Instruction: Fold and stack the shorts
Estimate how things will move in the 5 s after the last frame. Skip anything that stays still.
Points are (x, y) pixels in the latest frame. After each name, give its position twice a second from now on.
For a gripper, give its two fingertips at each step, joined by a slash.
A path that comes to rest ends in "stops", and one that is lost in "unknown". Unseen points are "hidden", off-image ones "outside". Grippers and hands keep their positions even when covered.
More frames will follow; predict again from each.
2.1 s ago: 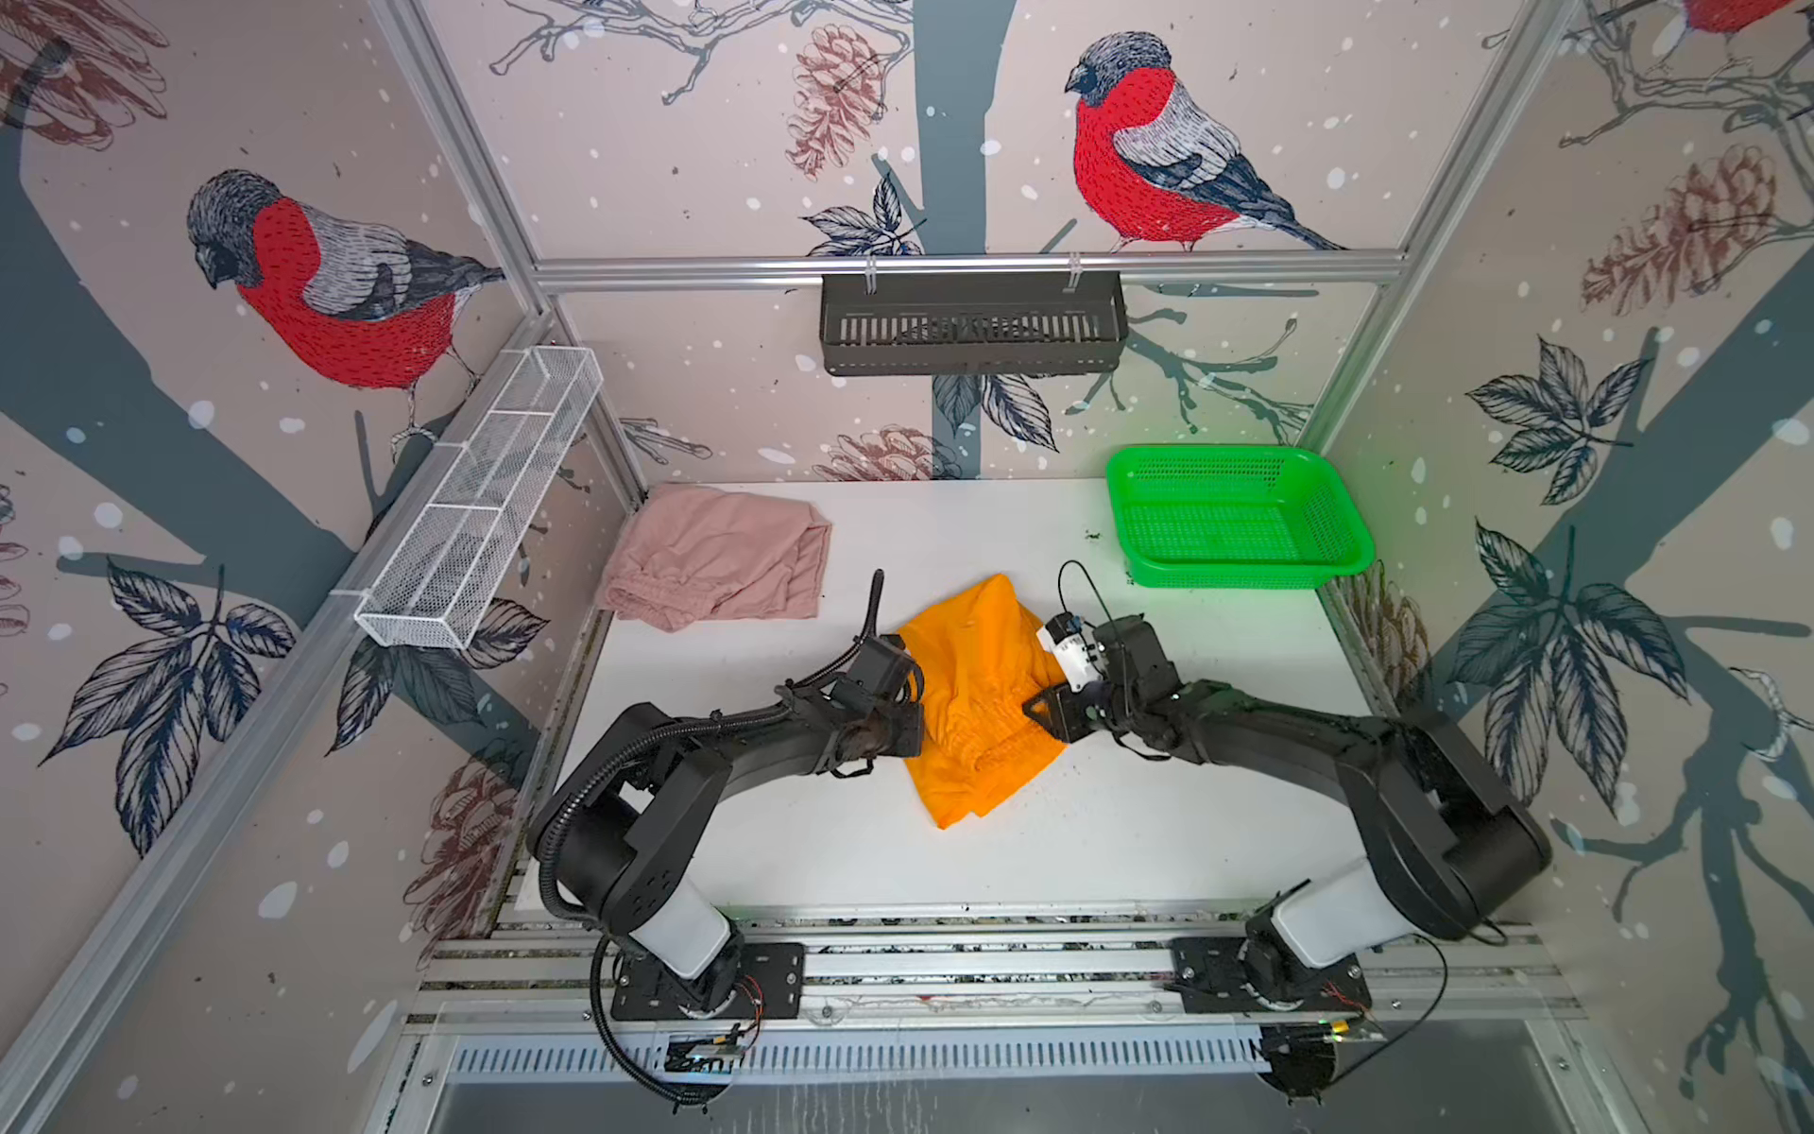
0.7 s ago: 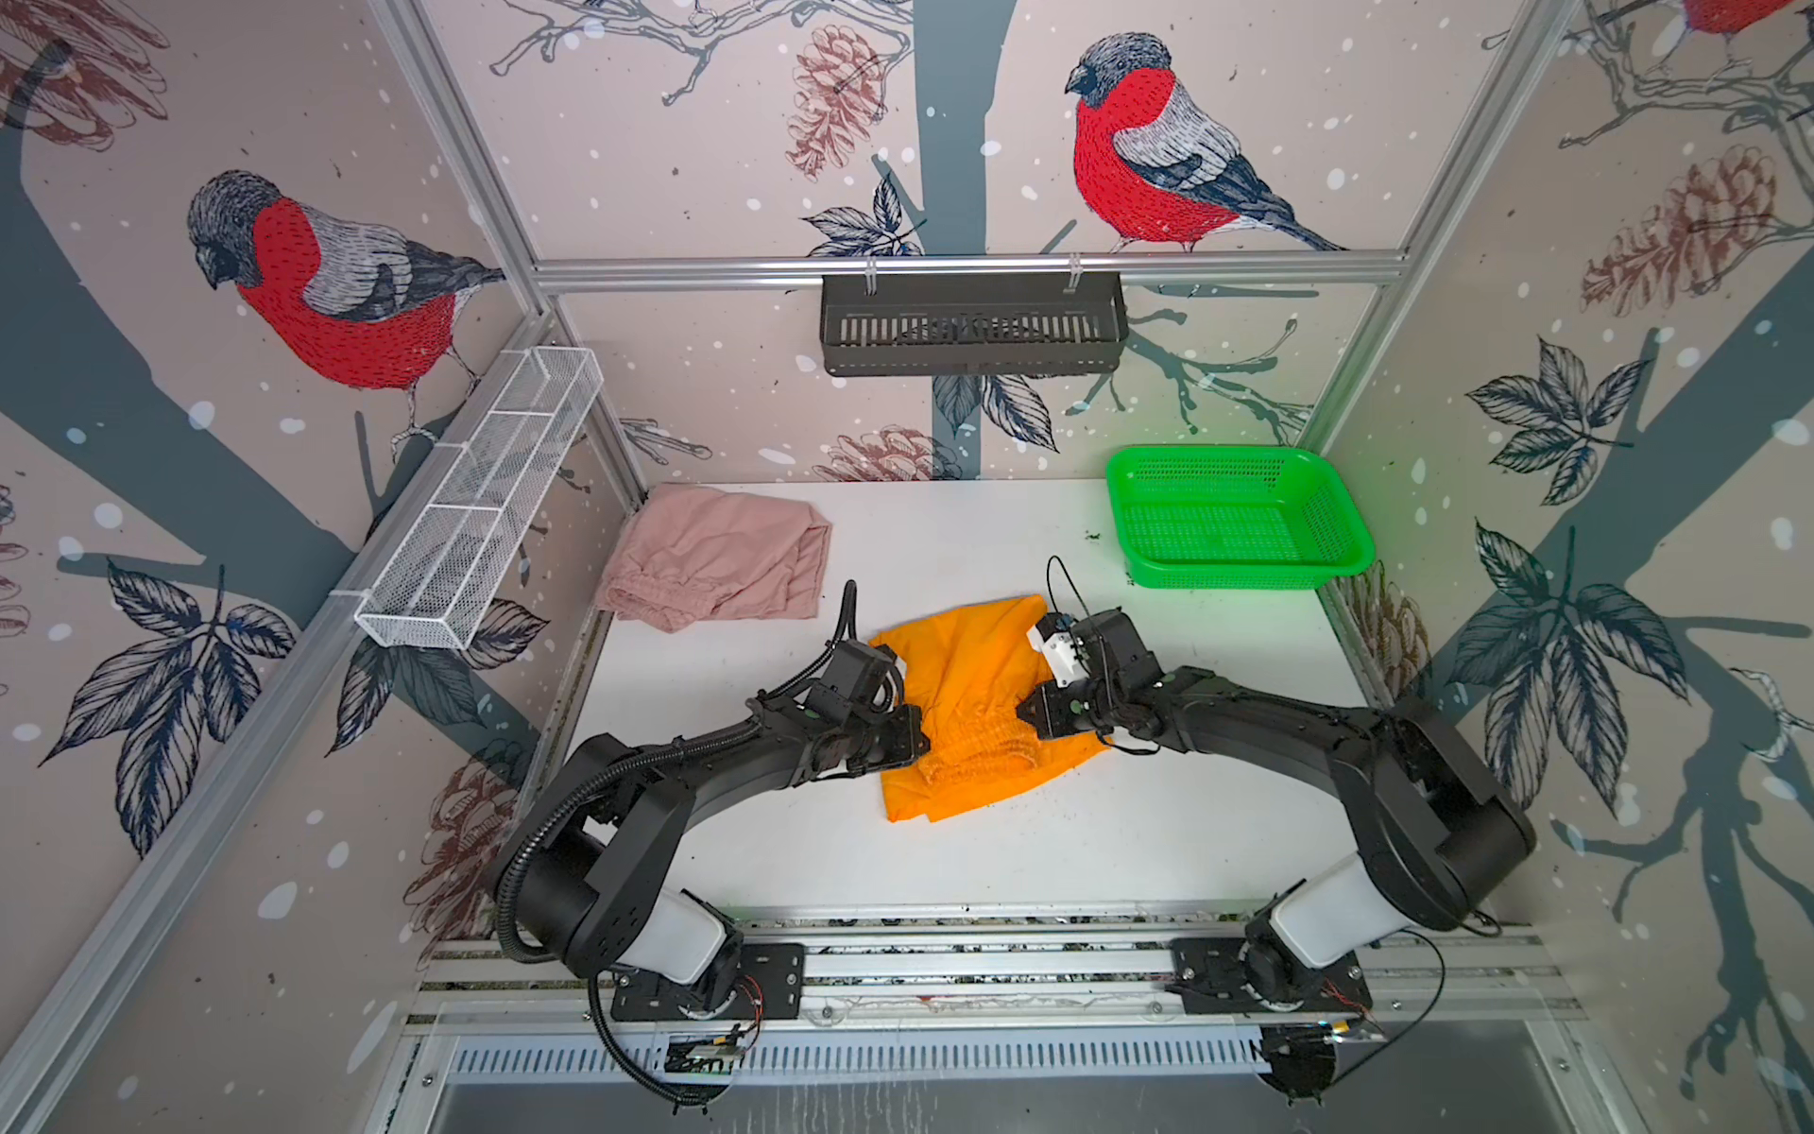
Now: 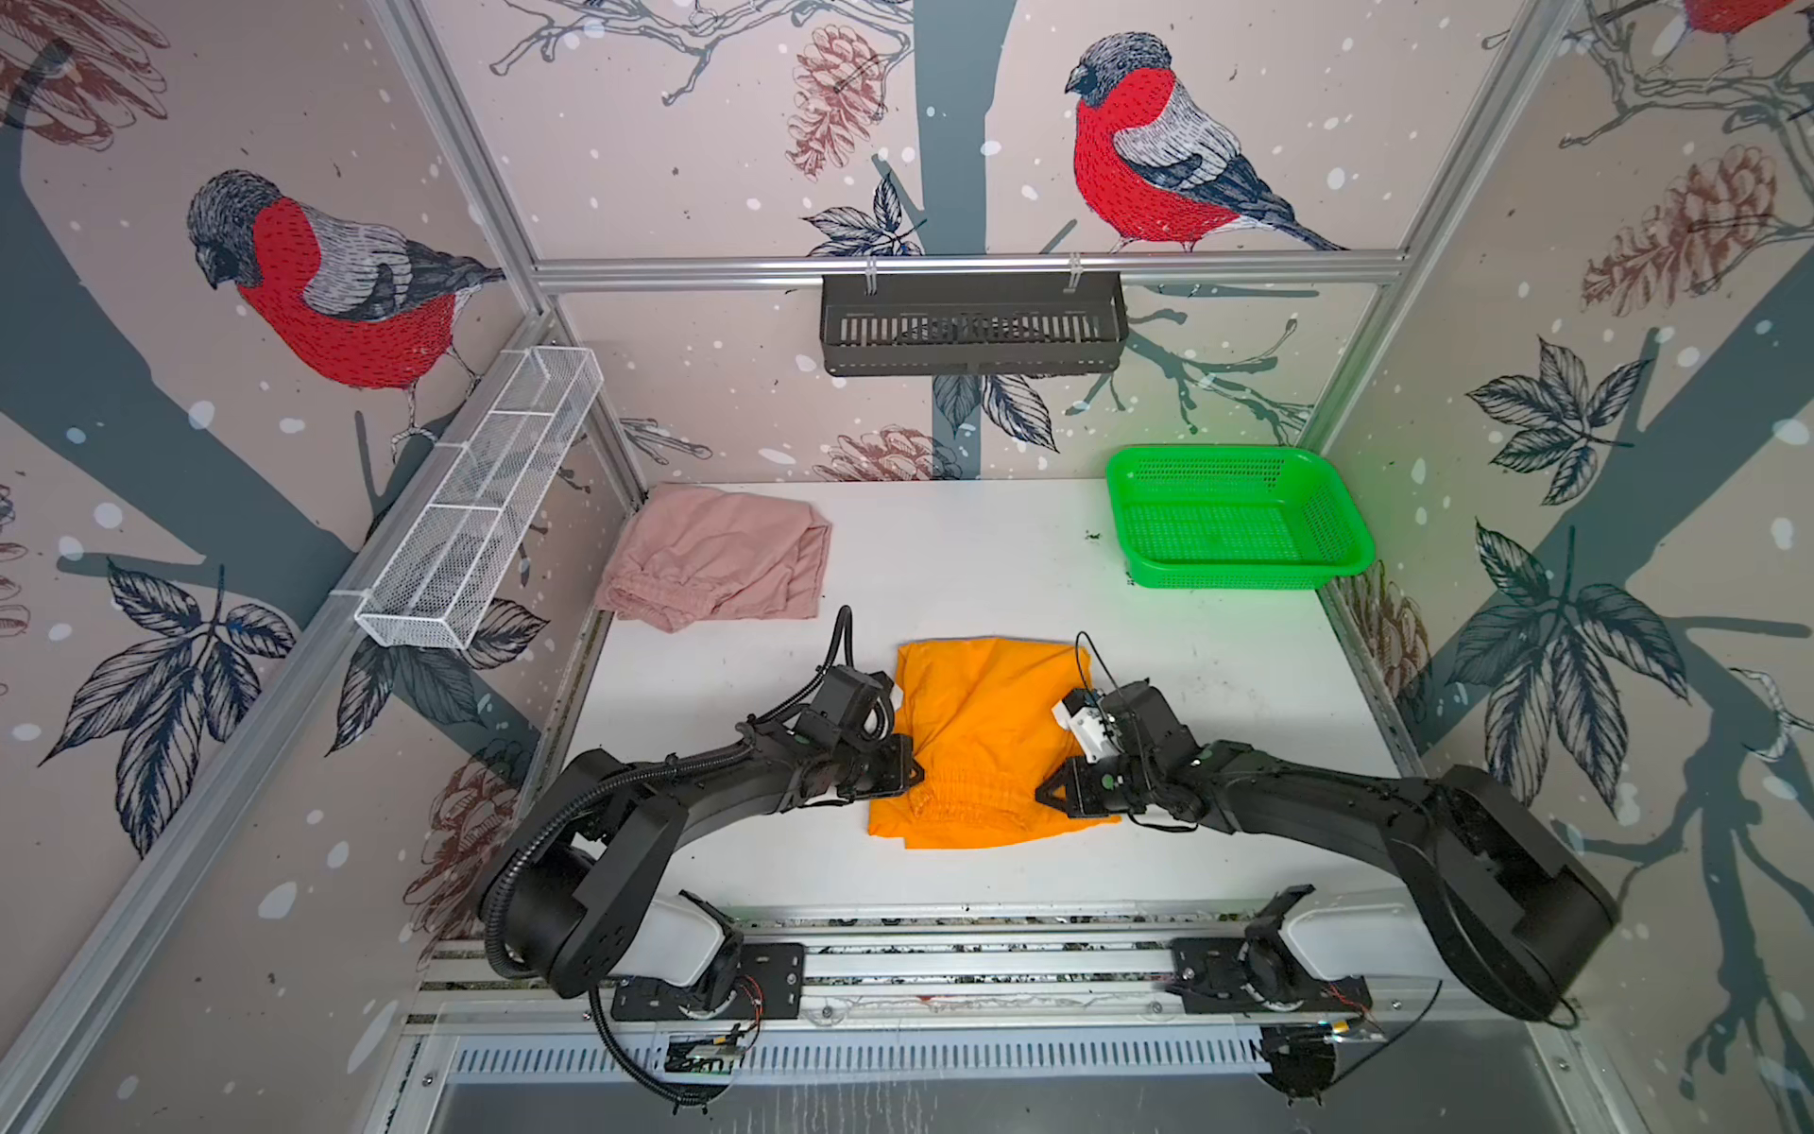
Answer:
robot's left gripper: (917, 776)/(920, 775) (887, 725)/(946, 724) (900, 728)/(926, 728) (894, 738)/(921, 739) (921, 709)/(940, 711) (944, 705)/(955, 705) (945, 690)/(965, 692) (944, 743)/(956, 745) (934, 775)/(948, 777) (904, 713)/(965, 719) (811, 684)/(877, 673)
robot's right gripper: (1038, 792)/(1042, 792) (1033, 775)/(1055, 769) (985, 755)/(1009, 738) (977, 782)/(1013, 755) (991, 803)/(1024, 769) (1003, 787)/(1004, 786) (1012, 731)/(1037, 713) (1009, 745)/(1023, 739) (1045, 764)/(1062, 763) (976, 757)/(1001, 743) (989, 790)/(1005, 780)

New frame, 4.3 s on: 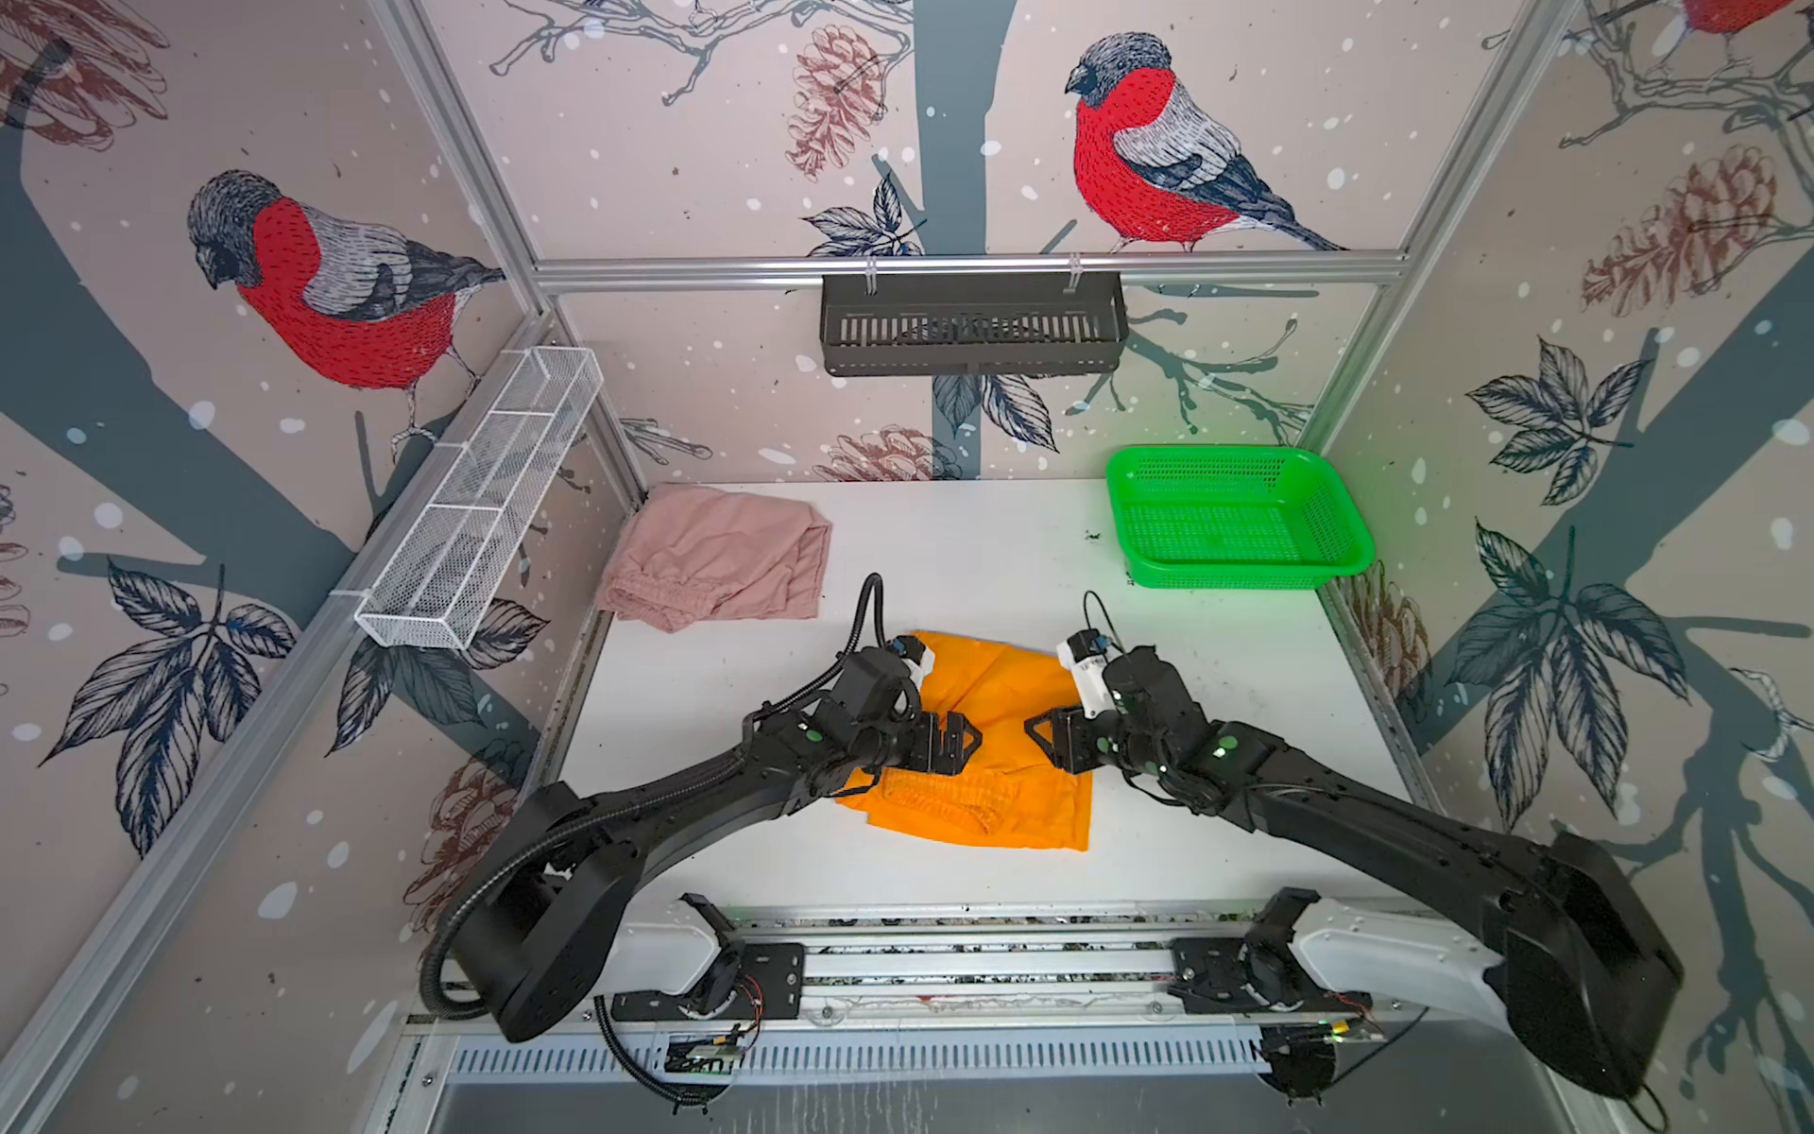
dusty pink shorts: (717, 556) (717, 556) (717, 556) (717, 556) (717, 556) (717, 556) (740, 576) (811, 649) stops
robot's left gripper: (920, 732)/(979, 739) (835, 705)/(899, 698) (770, 591)/(836, 575) (718, 524)/(780, 517) (701, 561)/(760, 554) (694, 545)/(751, 535) (714, 578)/(768, 562) (785, 654)/(838, 629) (769, 630)/(828, 608) (835, 688)/(895, 678) (870, 714)/(925, 708)
robot's right gripper: (1024, 727)/(1048, 722) (971, 795)/(987, 783) (991, 742)/(1020, 726) (976, 722)/(1004, 698) (976, 736)/(1001, 709) (982, 734)/(1009, 708) (1003, 711)/(1033, 691) (1065, 686)/(1101, 683) (1098, 704)/(1140, 718) (1075, 709)/(1116, 725) (1080, 724)/(1085, 726)

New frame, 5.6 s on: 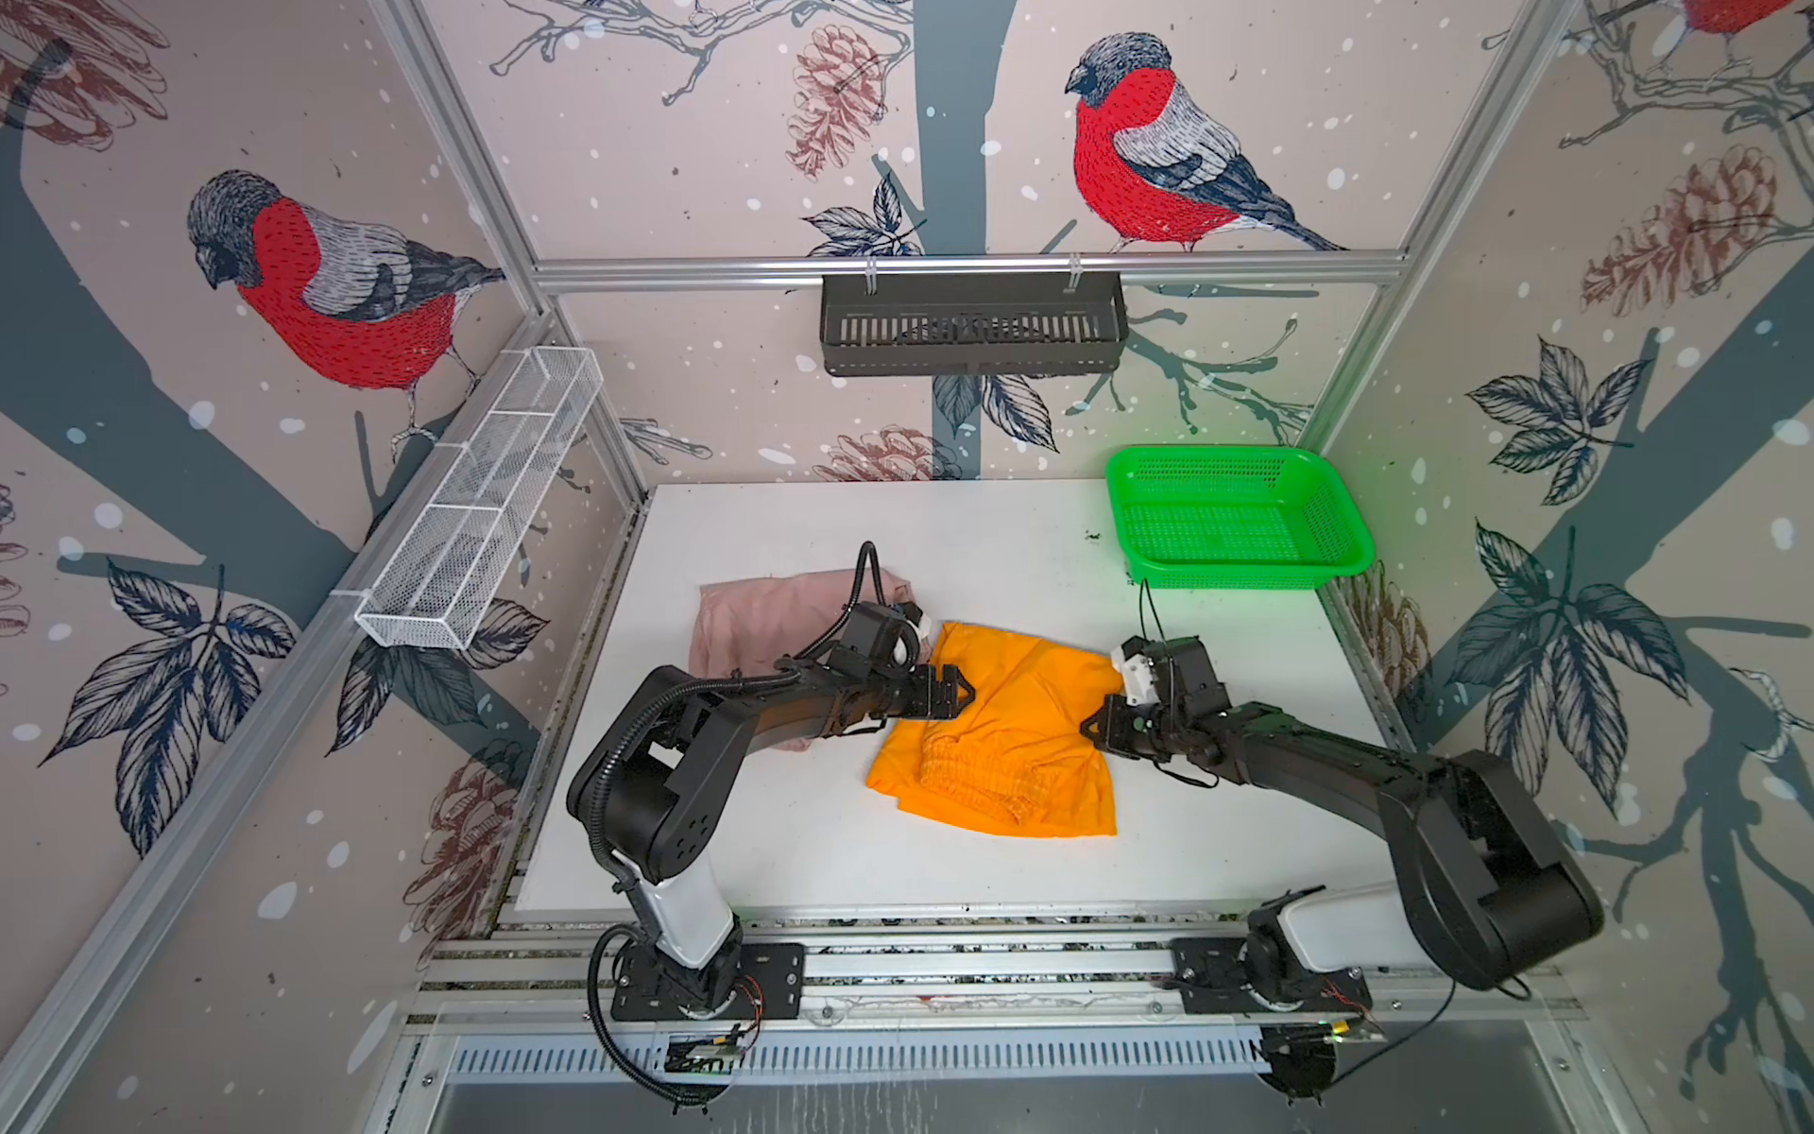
orange shorts: (1003, 731) (1006, 731) (933, 686) (843, 648) (801, 662) (798, 665) (797, 666) (797, 666) (777, 641) (744, 598) (714, 567)
dusty pink shorts: (805, 655) (805, 655) (805, 655) (805, 655) (805, 655) (805, 655) (805, 655) (805, 655) (786, 631) (756, 591) (729, 558)
robot's left gripper: (923, 698)/(973, 697) (959, 708)/(962, 708) (923, 646)/(926, 646) (761, 631)/(764, 630) (726, 652)/(729, 651) (678, 651)/(744, 631) (738, 618)/(804, 595) (771, 661)/(835, 638) (766, 669)/(827, 652) (707, 584)/(765, 577) (687, 570)/(749, 563)
robot's right gripper: (1081, 725)/(1082, 725) (1074, 716)/(1075, 716) (1007, 656)/(1008, 656) (887, 597)/(887, 596) (865, 614)/(866, 614) (854, 613)/(880, 606) (935, 594)/(967, 585) (983, 622)/(1016, 613) (987, 633)/(1021, 624) (1008, 639)/(1047, 631) (1087, 603)/(1139, 601)

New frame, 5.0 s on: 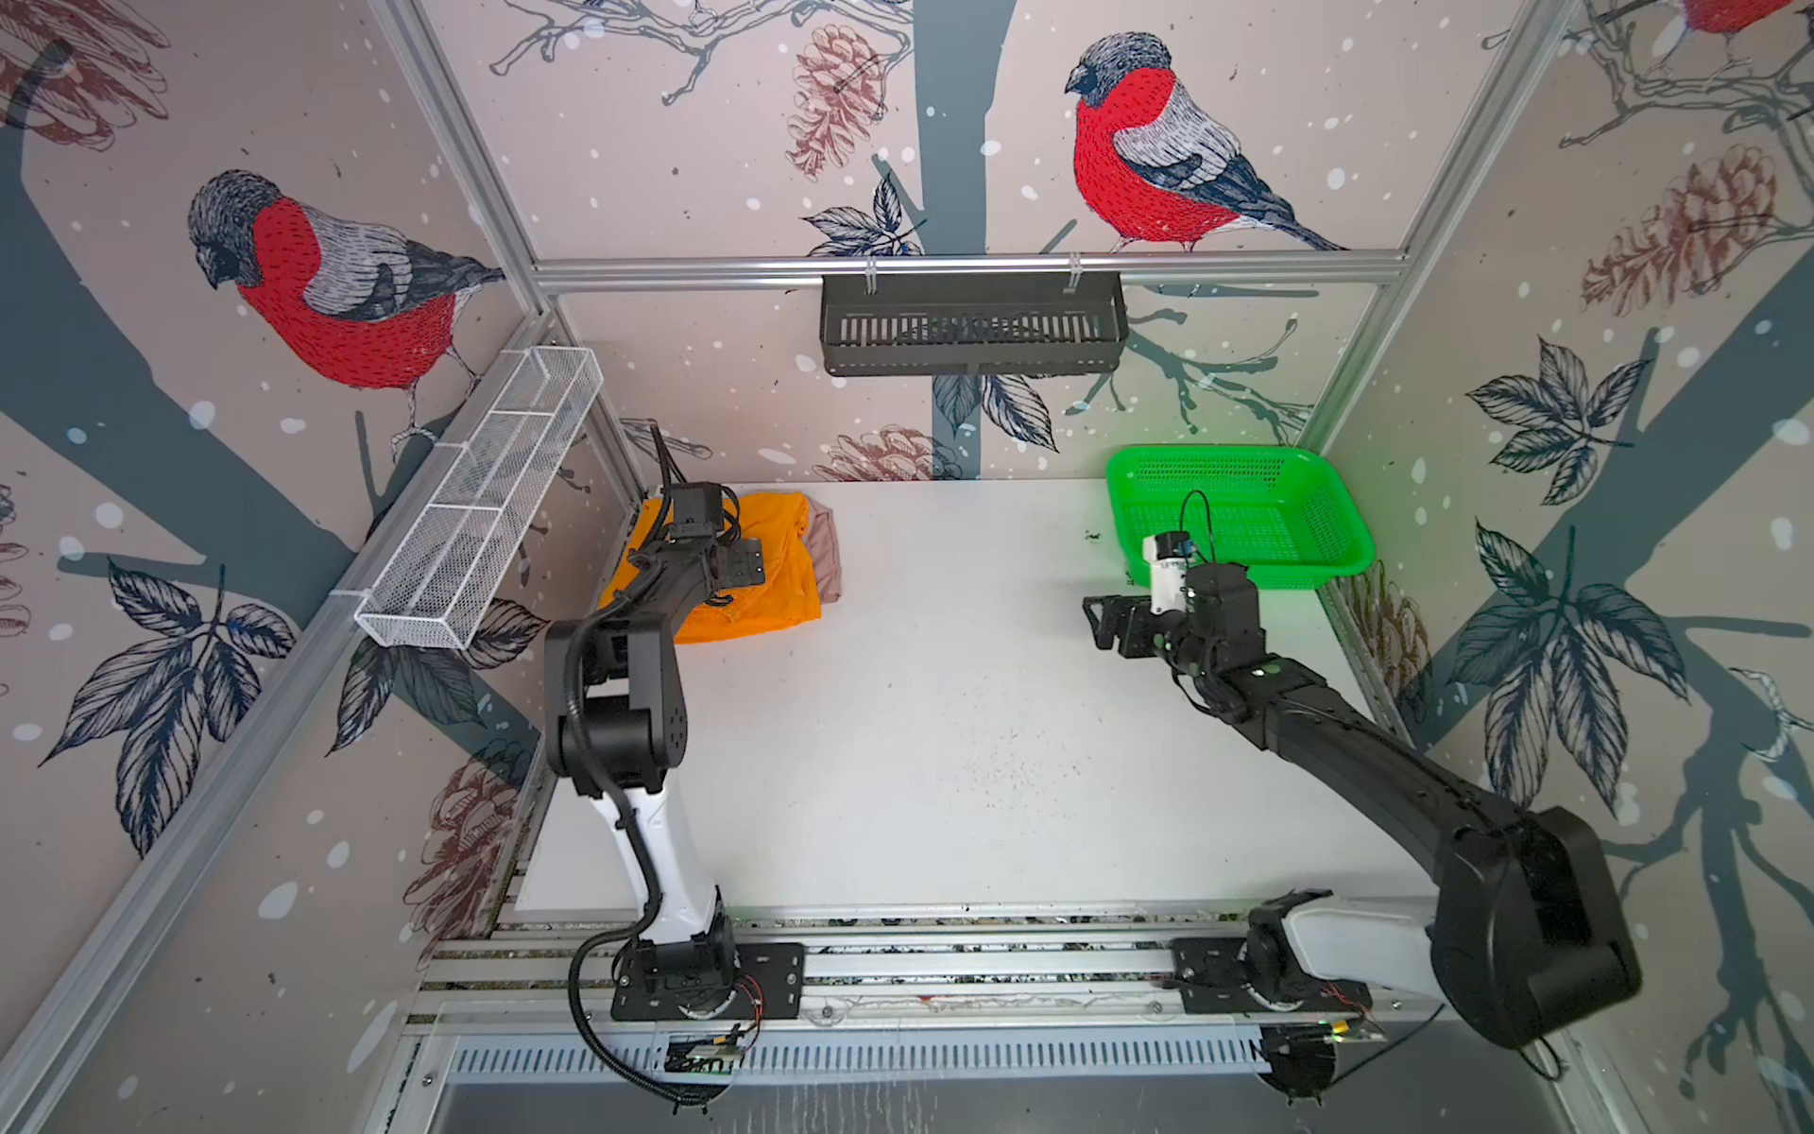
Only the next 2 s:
robot's left gripper: (687, 570)/(749, 563) (696, 652)/(764, 634) (686, 669)/(756, 653) (706, 644)/(774, 639) unknown
robot's right gripper: (1087, 603)/(1139, 601) (1195, 624)/(1264, 644) stops

